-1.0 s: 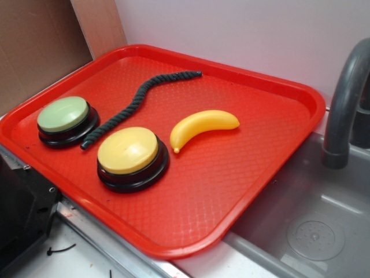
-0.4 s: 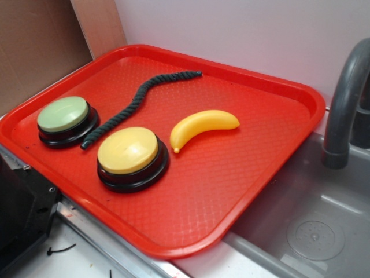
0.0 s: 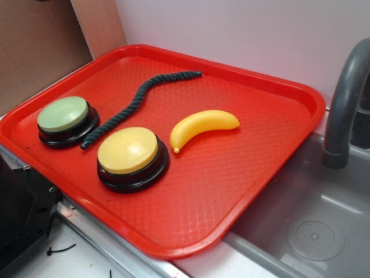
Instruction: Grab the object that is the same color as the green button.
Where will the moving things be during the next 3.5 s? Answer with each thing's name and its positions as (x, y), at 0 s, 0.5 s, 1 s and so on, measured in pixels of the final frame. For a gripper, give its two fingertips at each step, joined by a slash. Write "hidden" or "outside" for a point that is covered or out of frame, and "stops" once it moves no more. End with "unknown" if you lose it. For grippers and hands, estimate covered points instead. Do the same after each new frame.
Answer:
dark green rope: (140, 95) (140, 95) (140, 95) (140, 95) (142, 96) (144, 99) (142, 99) (130, 63)
robot's right gripper: outside (85, 8)/(113, 17) (119, 44)/(151, 53) (140, 83)/(170, 91) (146, 92)/(173, 99) (154, 95)/(167, 98) (153, 94)/(162, 96) (145, 33)/(155, 34)

